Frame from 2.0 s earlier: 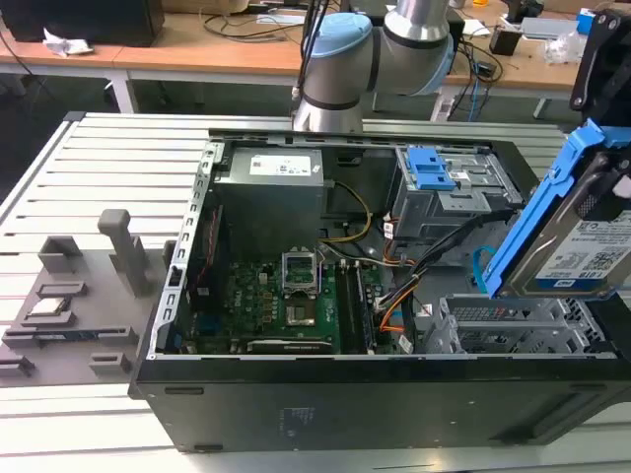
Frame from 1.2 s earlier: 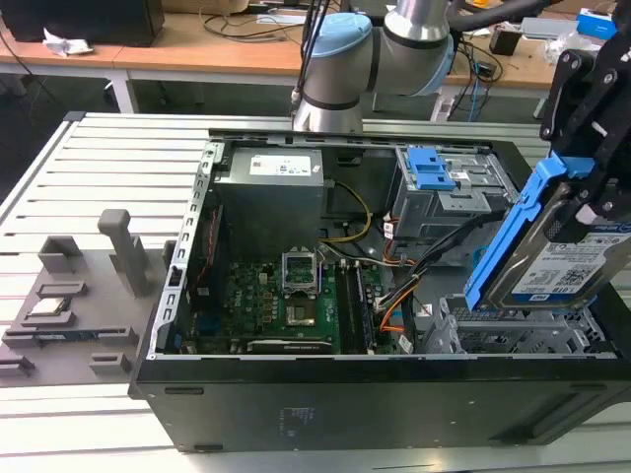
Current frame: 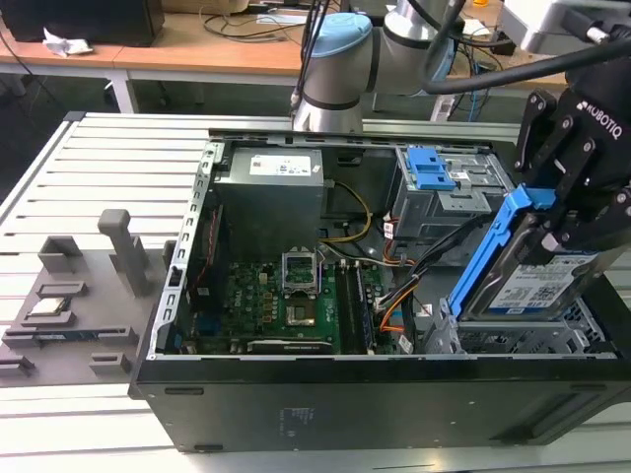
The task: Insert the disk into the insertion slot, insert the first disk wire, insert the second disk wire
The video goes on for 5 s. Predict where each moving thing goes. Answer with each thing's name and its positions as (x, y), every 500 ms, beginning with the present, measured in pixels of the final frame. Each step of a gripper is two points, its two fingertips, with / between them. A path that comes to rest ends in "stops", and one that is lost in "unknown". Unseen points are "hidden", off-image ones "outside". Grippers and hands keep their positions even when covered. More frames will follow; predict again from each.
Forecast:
hard disk in blue caddy: (541, 260) (531, 274) (524, 284) (519, 290) (518, 294) (489, 337) stops
black two-finger gripper: (529, 258)/(527, 245) (519, 273)/(516, 261) (512, 285)/(509, 272) (507, 291)/(504, 279) (505, 295)/(502, 282) (506, 295)/(499, 271) (503, 287)/(500, 278) (501, 284)/(500, 280) (526, 284)/(525, 280) (527, 267)/(526, 264) (525, 258)/(521, 249)

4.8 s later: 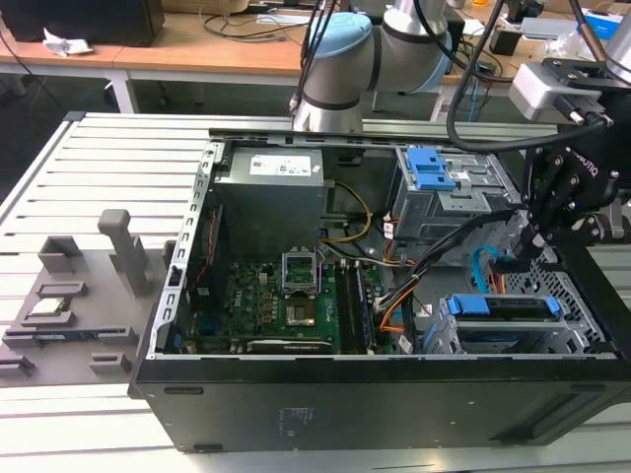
multicolored power cable with black plug: (504, 275) (504, 275) (504, 275) (504, 275) (504, 275) (504, 276) (510, 285) (513, 287) stops
black two-finger gripper: (524, 255)/(523, 251) (527, 262)/(519, 244) (527, 268)/(517, 243) (525, 273)/(514, 248) (524, 277)/(513, 254) (524, 277)/(518, 264) (527, 292)/(524, 285) (529, 297)/(526, 290) (530, 301)/(527, 294) stops

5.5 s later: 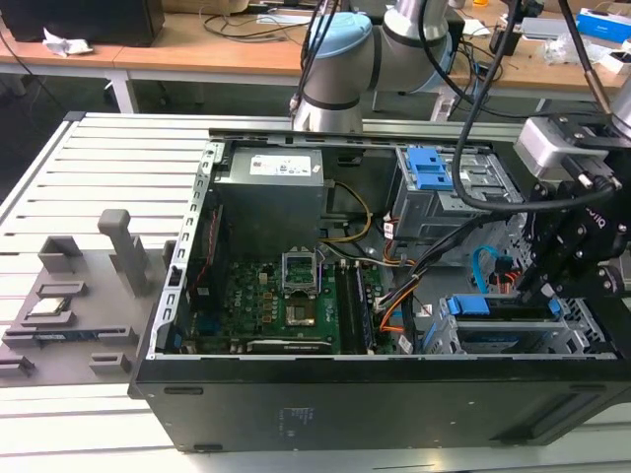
black two-finger gripper: (530, 305)/(527, 297) (537, 294)/(531, 280) (542, 281)/(536, 267) (547, 265)/(541, 256) (547, 265)/(541, 256) (545, 265)/(539, 255) (540, 265)/(532, 251) (535, 265)/(526, 248) (528, 266)/(520, 248) (521, 267)/(513, 250) (514, 269)/(506, 252)

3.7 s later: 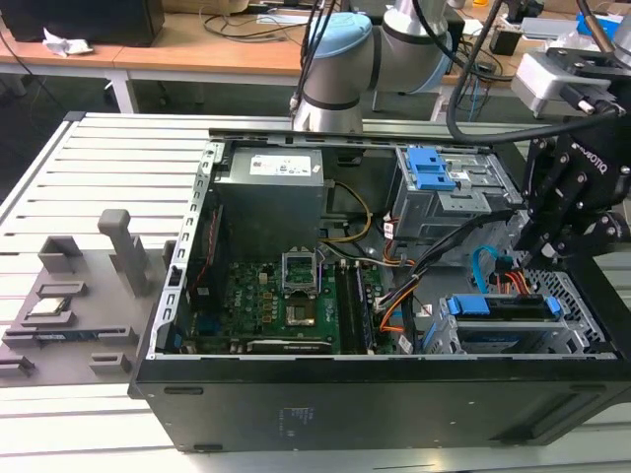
black two-finger gripper: (532, 265)/(524, 246) (525, 266)/(517, 249) (518, 268)/(510, 251) (511, 269)/(504, 253) (504, 271)/(497, 256) (503, 271)/(496, 258) (503, 275)/(498, 265) (505, 286)/(500, 278) (506, 291)/(502, 284) (507, 295)/(503, 288) (508, 298)/(504, 292)

